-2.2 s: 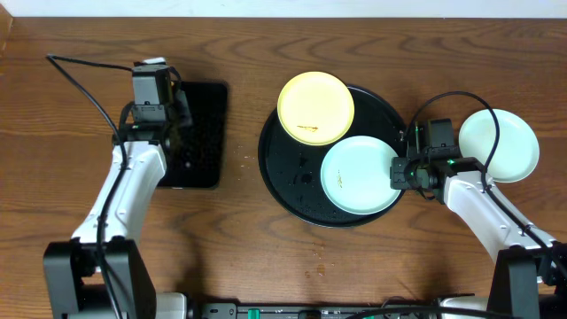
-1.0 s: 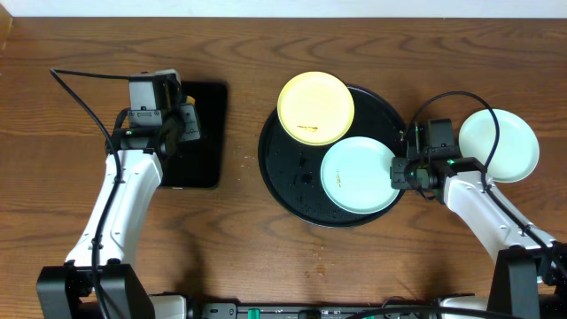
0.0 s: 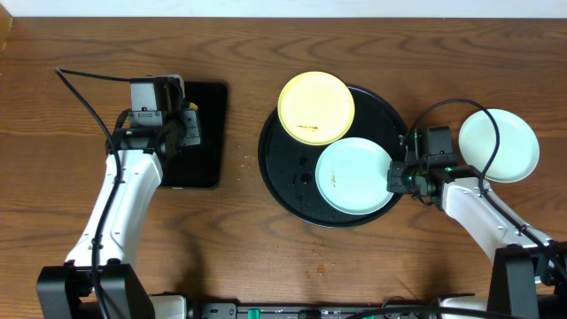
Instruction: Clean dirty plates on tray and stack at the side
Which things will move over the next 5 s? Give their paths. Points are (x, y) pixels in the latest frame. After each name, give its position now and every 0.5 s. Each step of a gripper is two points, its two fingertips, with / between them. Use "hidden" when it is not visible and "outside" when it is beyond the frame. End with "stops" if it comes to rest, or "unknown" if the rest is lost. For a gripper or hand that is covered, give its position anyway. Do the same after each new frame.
pale green plate: (355, 175) (355, 176) (353, 176) (353, 176) (345, 178) stops
yellow and green sponge: (183, 115) (184, 115) (188, 104) (254, 123) (311, 159) (322, 171) (322, 176) (330, 178) (336, 168) (253, 121) (195, 144)
robot's left gripper: (182, 121)/(185, 121) (184, 121)/(186, 121) (183, 104)/(185, 104) (250, 116)/(252, 117) (315, 157)/(317, 158) (319, 169)/(321, 170) (321, 173)/(322, 173) (332, 176)/(333, 177) (349, 152)/(351, 153) (225, 119)/(227, 119) (192, 143)/(194, 142)
robot's right gripper: (396, 176)/(396, 176) (390, 170)/(400, 171) (391, 177)/(391, 177) (387, 179)/(391, 179) (378, 179)/(381, 179) (378, 179)/(380, 179) (378, 179)/(380, 179) (378, 178)/(380, 179) (376, 178)/(381, 179) (370, 177)/(381, 178) (380, 179)/(380, 179)

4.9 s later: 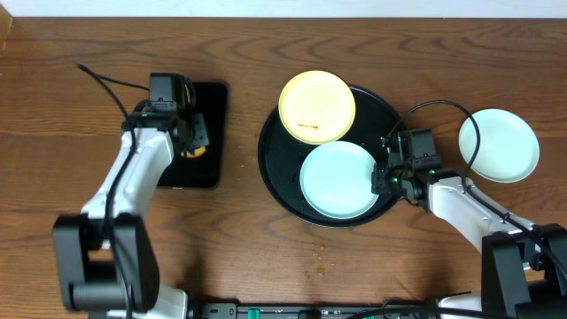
pale green plate: (339, 180) (365, 153) (381, 144) (383, 132) (388, 127) (384, 131) (386, 124) (418, 124) (498, 123) (502, 141) (499, 145)
robot's left gripper: (190, 137)/(192, 137) (193, 142)/(196, 142) (185, 141)/(202, 138) (178, 142)/(210, 137) stops
robot's right gripper: (377, 177)/(377, 177) (409, 147)/(409, 147) (419, 139)/(419, 139) (412, 129)/(412, 129) (444, 125)/(444, 125) (420, 129)/(420, 129) (416, 123)/(416, 123) (452, 122)/(452, 122) (558, 141)/(558, 141) (545, 147)/(560, 161) (492, 117)/(517, 130)

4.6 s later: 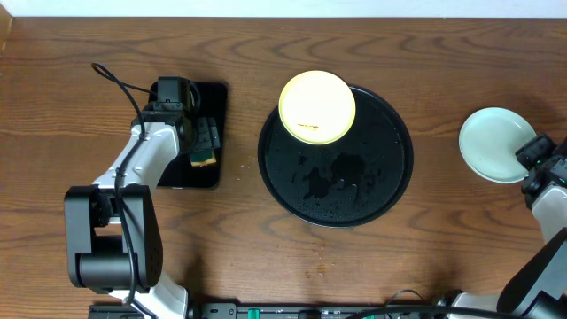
yellow plate: (317, 107) (317, 107) (317, 107) (319, 107) (323, 107) (338, 121) (358, 152) (359, 154) (357, 155) (355, 147) (353, 139)
robot's right gripper: (539, 141)/(562, 162) (468, 101)/(496, 110) (336, 101)/(364, 84) (330, 89)/(341, 81) (341, 106)/(346, 102) (348, 147)/(350, 146) (329, 152)/(335, 150) (399, 153)/(414, 154) (392, 168)/(402, 170) (393, 148)/(393, 148) (384, 135)/(394, 134)

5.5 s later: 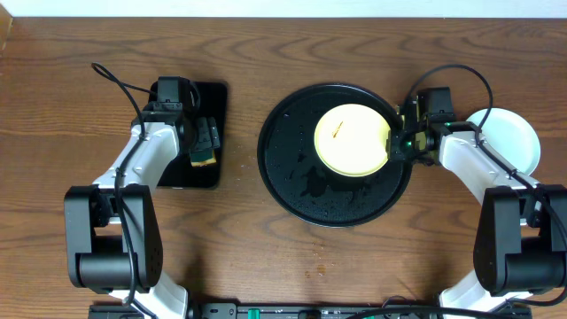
yellow and green sponge: (202, 150) (202, 150) (202, 150) (202, 150) (202, 150) (202, 150) (202, 150) (202, 150) (202, 148) (198, 144) (185, 126)
robot's left gripper: (177, 142)/(211, 137) (177, 142)/(211, 137) (177, 142)/(211, 137) (177, 142)/(211, 137) (177, 142)/(211, 137) (177, 142)/(211, 137) (178, 144)/(212, 140) (187, 148)/(212, 144) (189, 147)/(213, 143) (185, 139)/(202, 138) (188, 131)/(190, 131)
robot's right gripper: (388, 148)/(398, 149) (387, 146)/(395, 148) (389, 144)/(395, 145) (385, 151)/(385, 151) (385, 153)/(385, 153) (380, 157)/(386, 157) (372, 158)/(392, 158) stops

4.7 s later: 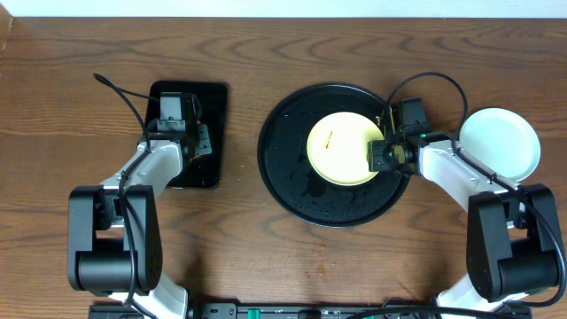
yellow and green sponge: (194, 143) (178, 112) (174, 104) (181, 103) (219, 104) (256, 105) (322, 129) (324, 132) (325, 133) (339, 145) (341, 140)
robot's left gripper: (191, 138)/(192, 138) (178, 115)/(181, 115) (173, 109)/(176, 109) (174, 110)/(176, 109) (176, 117)/(179, 117) (241, 99)/(243, 99) (317, 126)/(319, 127) (323, 131)/(324, 132) (324, 133)/(326, 134) (336, 140)/(338, 141) (351, 141)/(352, 141)
robot's right gripper: (370, 158)/(392, 158) (370, 158)/(391, 157) (370, 157)/(393, 156) (376, 151)/(391, 151) (383, 149)/(383, 149) stops

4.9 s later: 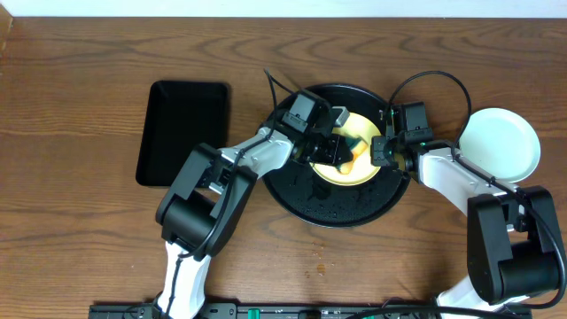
yellow plate: (346, 148) (343, 149) (343, 149) (341, 150) (345, 146) (365, 127) (360, 114) (355, 113) (414, 113) (477, 117) (491, 134)
yellow and green sponge: (351, 154) (299, 82) (229, 116) (198, 133) (194, 136) stops
robot's left gripper: (351, 153)/(353, 153) (284, 82)/(286, 83) (201, 120)/(204, 120) (181, 130)/(212, 126) stops
robot's right gripper: (381, 148)/(381, 148) (377, 150)/(381, 150) (374, 151)/(380, 151) (367, 152)/(381, 151) (380, 144)/(380, 144) (401, 112)/(401, 112) (381, 97)/(381, 97) (385, 99)/(385, 99) (416, 100)/(416, 100) (535, 129)/(535, 129) (542, 143)/(563, 159)

